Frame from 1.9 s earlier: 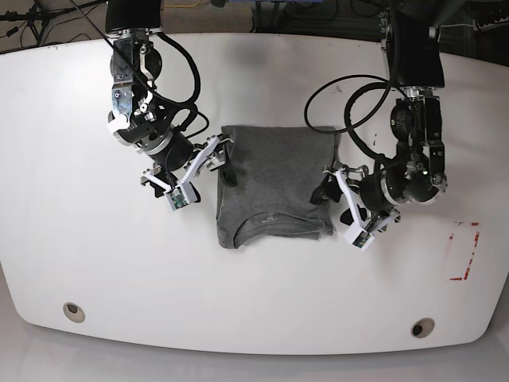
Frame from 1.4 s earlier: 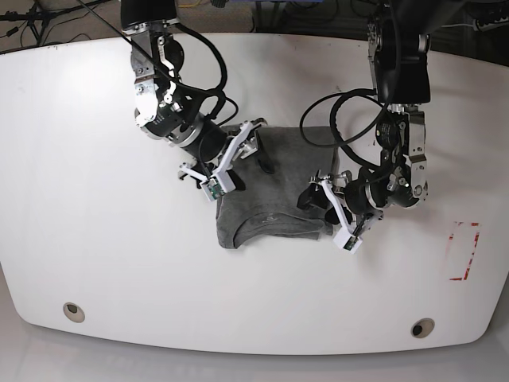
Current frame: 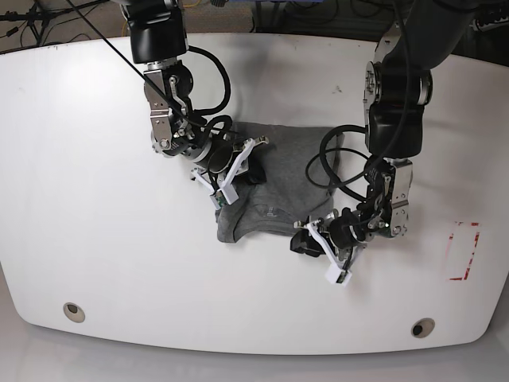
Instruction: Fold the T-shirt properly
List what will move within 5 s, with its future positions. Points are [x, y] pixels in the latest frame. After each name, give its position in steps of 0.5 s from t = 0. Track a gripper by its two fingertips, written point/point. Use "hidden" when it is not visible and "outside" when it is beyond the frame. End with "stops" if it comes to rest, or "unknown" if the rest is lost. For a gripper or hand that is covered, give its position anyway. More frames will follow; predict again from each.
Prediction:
grey T-shirt: [278, 181] [278, 181] [278, 181] [278, 181] [278, 181] [282, 181] [303, 184] [379, 190] [442, 173] [477, 156] [495, 139]
robot's left gripper: [307, 258]/[295, 254] [310, 266]/[296, 259] [277, 242]/[263, 233] [259, 226]/[244, 219] [282, 214]/[252, 206] [284, 208]/[253, 199] [299, 203]/[270, 194] [393, 205]/[365, 196] [457, 188]/[431, 178] [499, 171]/[476, 160] [506, 165]/[484, 150]
robot's right gripper: [262, 181]/[258, 182] [263, 198]/[258, 200] [214, 215]/[209, 217] [168, 209]/[163, 210] [170, 203]/[165, 205] [172, 202]/[168, 203] [172, 202]/[167, 203] [173, 198]/[168, 200] [175, 199]/[170, 200] [176, 193]/[171, 194] [189, 183]/[184, 185]

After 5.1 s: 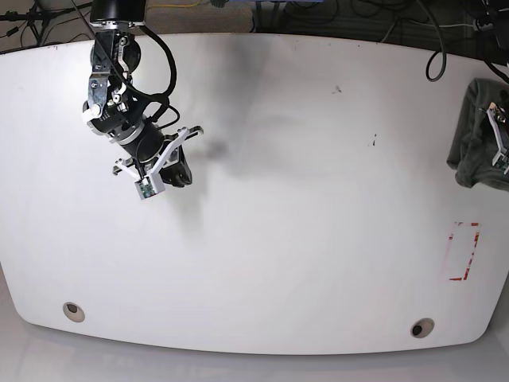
grey T-shirt: [499, 136] [504, 148] [484, 152] [483, 151] [482, 150] [494, 136] [499, 131] stops
robot's left gripper: [507, 163]/[486, 146] [453, 219]/[425, 203] [458, 185]/[429, 173] outside/[500, 152] outside/[492, 137] outside outside outside/[494, 194] [446, 200]/[413, 192] [385, 101]/[354, 91] [360, 16]/[333, 6]
robot's right gripper: [188, 183]/[183, 185] [176, 182]/[172, 184] [165, 148]/[160, 149] [172, 141]/[167, 142] [183, 138]/[178, 140] [183, 139]/[179, 141] [184, 139]/[179, 141] [182, 145]/[177, 147] [159, 148]/[154, 149] [161, 92]/[156, 92] [166, 34]/[162, 35]

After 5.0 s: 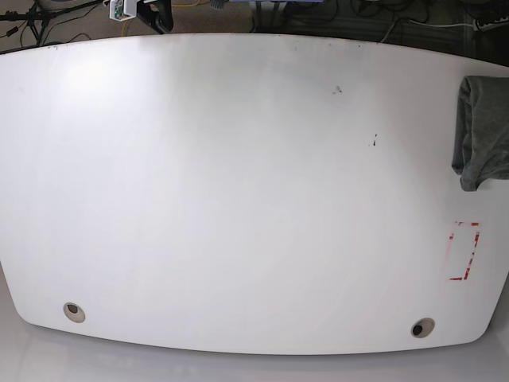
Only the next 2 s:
robot's left gripper: [360, 16]/[333, 6] outside outside outside [370, 7]/[351, 5]
robot's right gripper: [166, 34]/[162, 35] outside outside outside outside

